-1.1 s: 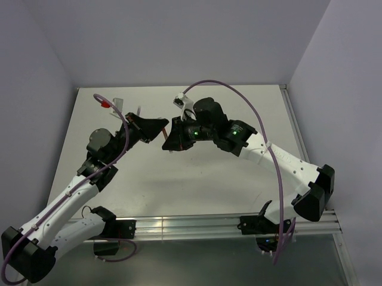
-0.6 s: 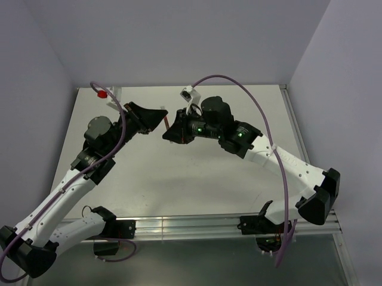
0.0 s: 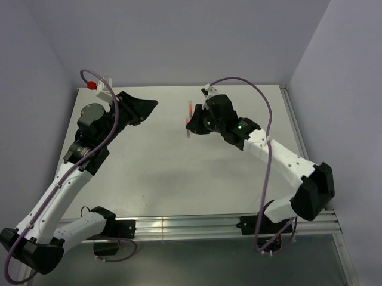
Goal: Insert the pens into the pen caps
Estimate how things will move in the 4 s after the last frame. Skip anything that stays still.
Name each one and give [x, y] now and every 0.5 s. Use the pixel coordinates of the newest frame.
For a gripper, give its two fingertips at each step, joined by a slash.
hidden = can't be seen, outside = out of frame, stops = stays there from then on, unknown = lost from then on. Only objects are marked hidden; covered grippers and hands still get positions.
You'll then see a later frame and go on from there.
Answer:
orange pen with clear cap: [191, 116] [199, 127] stops
robot's left gripper: [152, 103]/[156, 101] [139, 114]/[143, 113] [139, 117]/[144, 115] [140, 117]/[146, 115] [140, 121]/[146, 119] [138, 125]/[145, 124] [139, 128]/[146, 127] [135, 127]/[143, 127] [135, 128]/[143, 127]
robot's right gripper: [187, 126]/[189, 126] [199, 134]/[201, 134] [200, 132]/[204, 133] [201, 129]/[208, 129] [209, 120]/[220, 122] [213, 121]/[231, 123] [215, 125]/[233, 127] [218, 126]/[235, 128] [219, 128]/[236, 130]

